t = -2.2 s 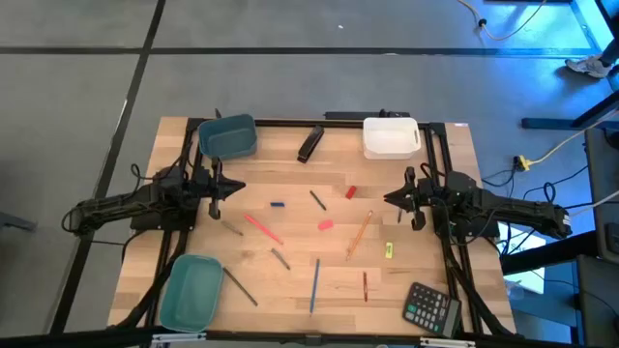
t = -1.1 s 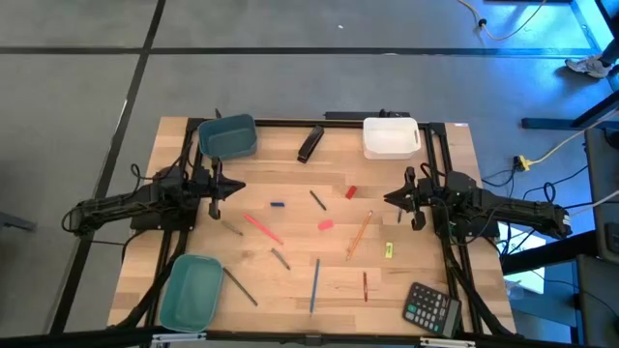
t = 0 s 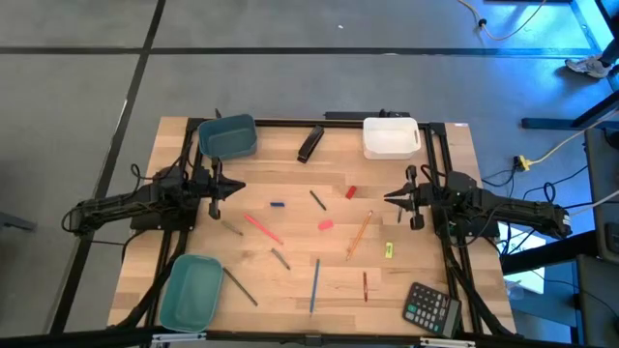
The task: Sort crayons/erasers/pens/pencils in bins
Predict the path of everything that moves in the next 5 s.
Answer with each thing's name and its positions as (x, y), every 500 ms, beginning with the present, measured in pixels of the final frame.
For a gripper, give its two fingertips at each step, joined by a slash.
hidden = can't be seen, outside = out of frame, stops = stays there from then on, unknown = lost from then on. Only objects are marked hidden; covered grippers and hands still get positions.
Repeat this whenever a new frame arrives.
robot's left gripper: (246, 185)/(246, 185) (246, 185)/(246, 185) (246, 183)/(246, 183) (246, 183)/(246, 183) (248, 192)/(248, 192) (252, 198)/(252, 198) (253, 182)/(254, 187) (256, 181)/(258, 187) (262, 183)/(264, 190) stops
robot's right gripper: (384, 200)/(384, 196) (385, 188)/(385, 185) (379, 179)/(380, 177) (359, 187)/(361, 178) (353, 191)/(354, 180) (356, 195)/(353, 184) (347, 189)/(344, 178) (345, 188)/(343, 177) (348, 189)/(345, 178) (355, 195)/(350, 186) (354, 196)/(351, 192)

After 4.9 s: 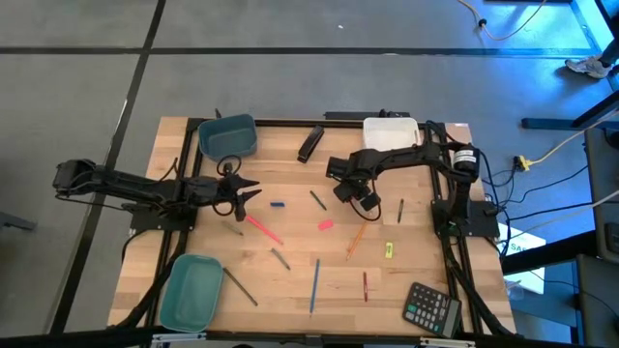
robot's right gripper: (355, 196)/(351, 191) (353, 192)/(350, 188) (361, 159)/(360, 155) (387, 131)/(389, 126) (387, 144)/(389, 140) (385, 146)/(390, 138) (380, 148)/(383, 139) (362, 197)/(360, 186) (367, 222)/(361, 213) (370, 234)/(362, 226) (368, 232)/(363, 226)

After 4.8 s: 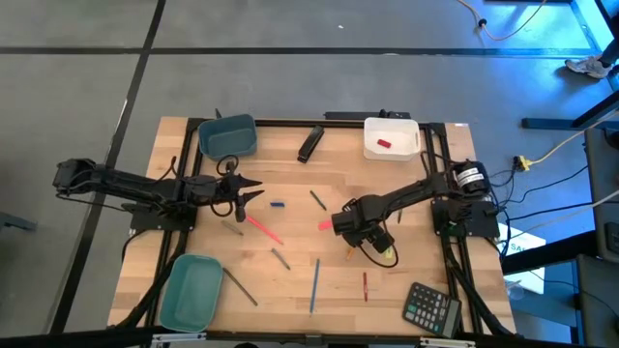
orange pencil: (360, 235) (360, 235) hidden hidden (294, 151) (261, 131) (241, 124) (237, 135) (233, 149) stops
robot's left gripper: (263, 184)/(265, 191) (263, 183)/(265, 190) (263, 183)/(265, 190) (263, 182)/(264, 188) (252, 162)/(256, 168) (234, 149)/(239, 153) (233, 148)/(238, 153) (231, 148)/(237, 154) (222, 140)/(232, 147) stops
robot's right gripper: (370, 234)/(363, 226) (365, 230)/(363, 227) (364, 229)/(362, 227) (338, 215)/(337, 213) (292, 151)/(293, 148) (251, 125)/(252, 123) (241, 128)/(242, 126) (236, 137)/(236, 135) (229, 146)/(229, 143) stops

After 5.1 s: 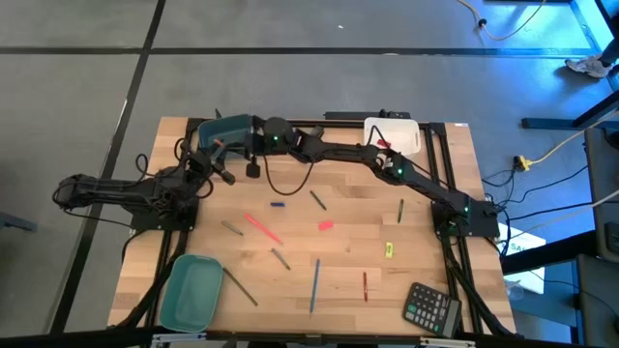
robot's left gripper: (225, 140)/(230, 143) (224, 137)/(224, 137) (222, 129)/(222, 130) (232, 129)/(232, 129) (230, 129)/(230, 130) (229, 136)/(229, 136) (229, 138)/(230, 140) (226, 135)/(229, 140) (231, 122)/(235, 126) (230, 113)/(234, 118) (238, 128)/(243, 133)
robot's right gripper: (227, 148)/(227, 145) (229, 145)/(229, 141) (242, 134)/(242, 124) (268, 119)/(267, 114) (270, 137)/(270, 136) (285, 148)/(285, 147) (283, 144)/(283, 143) (285, 144)/(285, 143) (286, 143)/(286, 142) (287, 145)/(287, 143) (285, 156)/(285, 155)

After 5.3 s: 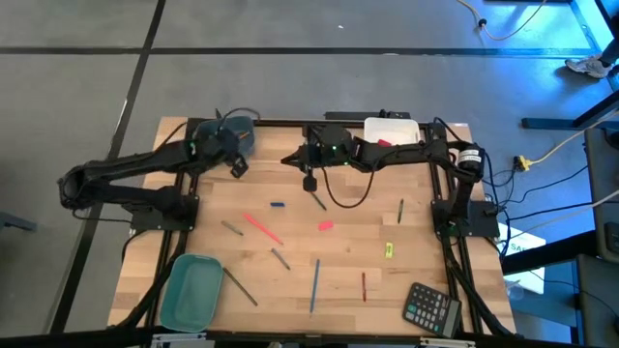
pink pen: (263, 229) (263, 229) (263, 229) (263, 229) (263, 229) (263, 229) (263, 229) (266, 229) (270, 228) (275, 227) (291, 211)
robot's left gripper: (233, 144)/(238, 149) (253, 173)/(257, 178) (273, 189)/(275, 195) (285, 196)/(286, 202) (292, 189)/(295, 195) (283, 192)/(284, 198) (276, 203)/(278, 209) (275, 205)/(277, 211) (275, 204)/(276, 210) (266, 215)/(267, 222) (268, 209)/(269, 216)
robot's right gripper: (281, 161)/(281, 160) (289, 169)/(289, 165) (305, 190)/(306, 182) (309, 209)/(310, 201) (301, 223)/(303, 215) (285, 226)/(288, 218) (265, 240)/(267, 232) (270, 238)/(272, 230) (275, 236)/(276, 234) (280, 230)/(280, 228) (298, 214)/(299, 213)

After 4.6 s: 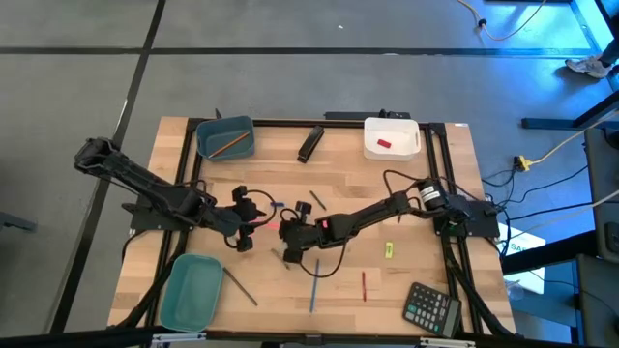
pink pen: (276, 227) (292, 208) (296, 200) (292, 212) (292, 216) (288, 214) (272, 200) hidden hidden hidden (229, 132)
robot's left gripper: (267, 216)/(268, 223) (268, 204)/(270, 211) (275, 199)/(278, 208) (290, 208)/(291, 221) (297, 214)/(297, 221) (296, 215)/(296, 216) (271, 189)/(271, 189) (244, 160)/(244, 161) (232, 148)/(232, 148) (240, 127)/(240, 128) (228, 133)/(229, 134)
robot's right gripper: (282, 229)/(283, 227) (303, 212)/(304, 210) (306, 211)/(307, 209) (304, 220)/(304, 218) (304, 222)/(304, 220) (303, 225)/(304, 221) (308, 218)/(313, 207) (308, 220)/(312, 209) (309, 228)/(313, 218) (311, 230)/(315, 220) (313, 233)/(317, 223)

